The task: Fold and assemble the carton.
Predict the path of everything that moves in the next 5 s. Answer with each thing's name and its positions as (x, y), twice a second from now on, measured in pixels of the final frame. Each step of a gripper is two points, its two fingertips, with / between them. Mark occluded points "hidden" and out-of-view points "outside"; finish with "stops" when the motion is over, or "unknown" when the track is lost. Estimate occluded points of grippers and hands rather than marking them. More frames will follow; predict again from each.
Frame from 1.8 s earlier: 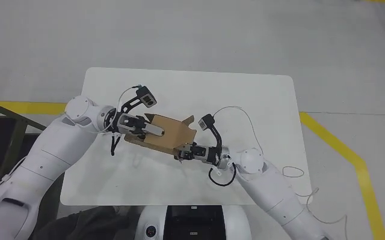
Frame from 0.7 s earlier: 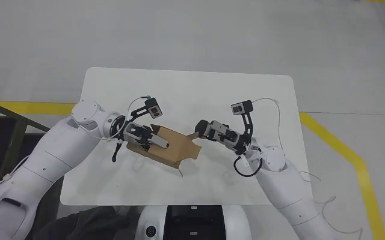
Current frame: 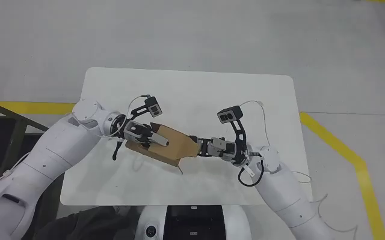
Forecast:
brown cardboard carton: (163, 145) (161, 137) (159, 130) (159, 138) (157, 133) (158, 133) (158, 135) (156, 136) (156, 139) stops
robot's left gripper: (169, 145)/(169, 144) (163, 133)/(163, 133) (166, 119)/(165, 119) (166, 136)/(165, 136) (162, 132)/(162, 132) (163, 130)/(163, 130) (166, 136)/(166, 136) (163, 135)/(162, 135) (163, 139)/(163, 139) stops
robot's right gripper: (214, 142)/(183, 145) (218, 139)/(186, 141) (205, 152)/(177, 156) (212, 135)/(184, 139) (217, 139)/(186, 142) (204, 144)/(177, 145) (194, 145)/(169, 147) (208, 140)/(185, 135) (196, 144)/(195, 124) (181, 146)/(193, 127) (175, 149)/(189, 130)

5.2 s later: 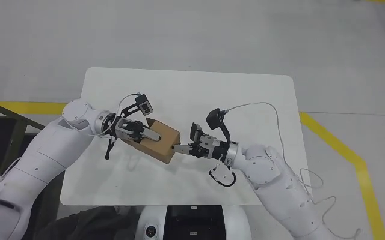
brown cardboard carton: (153, 140) (152, 140) (153, 142) (150, 137) (151, 141) (153, 144) (152, 144) (151, 142) (154, 136) (159, 128) (164, 129)
robot's left gripper: (162, 139)/(162, 139) (161, 139)/(161, 139) (162, 141)/(162, 141) (159, 135)/(159, 135) (163, 145)/(163, 144) (163, 145)/(163, 144) (161, 139)/(161, 138) (161, 139)/(161, 138) (168, 123)/(168, 123) (175, 125)/(175, 125) (171, 129)/(172, 129)
robot's right gripper: (173, 149)/(188, 130) (170, 152)/(186, 131) (169, 149)/(186, 129) (175, 149)/(192, 129) (186, 155)/(194, 132) stops

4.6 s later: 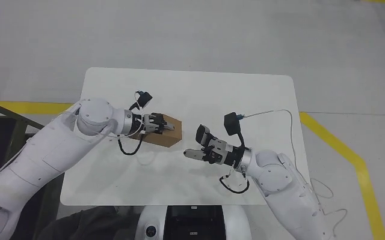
brown cardboard carton: (160, 130) (166, 129) (172, 129) (176, 129) stops
robot's left gripper: (174, 128)/(174, 127) (171, 129)/(172, 129) (177, 127)/(178, 127) (176, 129)/(195, 127) (175, 129)/(208, 123) (175, 110)/(202, 100) (151, 79)/(167, 69) (132, 85)/(153, 93) (115, 90)/(142, 109) (112, 90)/(139, 109) (112, 90)/(139, 109)
robot's right gripper: (186, 155)/(194, 132) (185, 155)/(194, 132) (185, 155)/(194, 132) (186, 155)/(194, 132) (186, 155)/(194, 132) (185, 155)/(194, 132) (186, 155)/(194, 132) (186, 155)/(194, 132) (186, 155)/(194, 132) (186, 154)/(195, 131) (159, 152)/(184, 126)

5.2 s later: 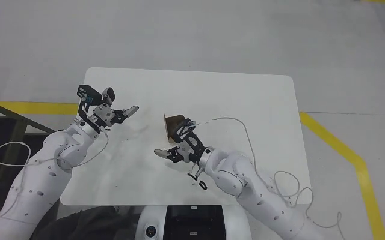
brown cardboard carton: (176, 129) (176, 128) (187, 124) (200, 121) (200, 121) (206, 120) (212, 118) (219, 119) (220, 119) (221, 121) (222, 121)
robot's right gripper: (155, 154)/(181, 127) (162, 138)/(194, 118) (184, 134)/(216, 120) (214, 123)/(250, 116) (192, 134)/(226, 124) (186, 123)/(220, 119) (208, 122)/(241, 124) (214, 122)/(247, 124) (222, 118)/(238, 119) (225, 116)/(240, 118) (227, 115)/(240, 116)

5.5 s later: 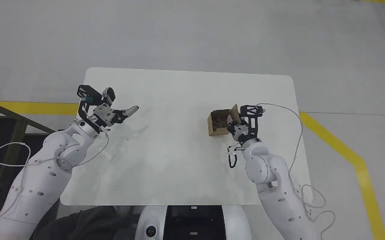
brown cardboard carton: (223, 122) (210, 121) (196, 121) (196, 121) (197, 110) (211, 101) (211, 104) (200, 113) (193, 116) (188, 119) (187, 119)
robot's left gripper: (112, 90)/(139, 109) (112, 90)/(139, 109) (112, 90)/(139, 109) (112, 90)/(139, 109) (118, 87)/(142, 111) (146, 101)/(156, 140) (146, 101)/(156, 141) (160, 109)/(167, 150) (166, 107)/(173, 146) (167, 108)/(173, 146) (171, 114)/(175, 138)
robot's right gripper: (227, 117)/(235, 117) (221, 116)/(221, 116) (205, 114)/(205, 115) (204, 114)/(204, 114) (206, 106)/(206, 106) (220, 101)/(220, 101) (219, 103)/(219, 103) (205, 114)/(205, 114) (194, 119)/(194, 119) stops

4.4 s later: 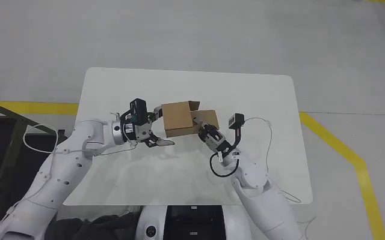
brown cardboard carton: (188, 119) (187, 119) (187, 119) (185, 118) (184, 117) (182, 117) (186, 122) (192, 131) (196, 138) (198, 142) (199, 144)
robot's left gripper: (166, 108)/(173, 146) (171, 114)/(175, 138) (170, 113)/(174, 138) (166, 110)/(172, 141) (169, 113)/(173, 137) (167, 113)/(172, 137) (164, 114)/(169, 137) (173, 123)/(176, 148) (179, 130)/(181, 155) (182, 133)/(182, 159) (184, 136)/(183, 161)
robot's right gripper: (194, 118)/(194, 118) (194, 118)/(194, 118) (194, 118)/(193, 118) (192, 118)/(192, 118) (192, 118)/(192, 118) (204, 111)/(197, 123) (243, 104)/(236, 109) (216, 119)/(216, 119) (199, 134)/(199, 134) (190, 141)/(190, 141) (183, 144)/(183, 144)

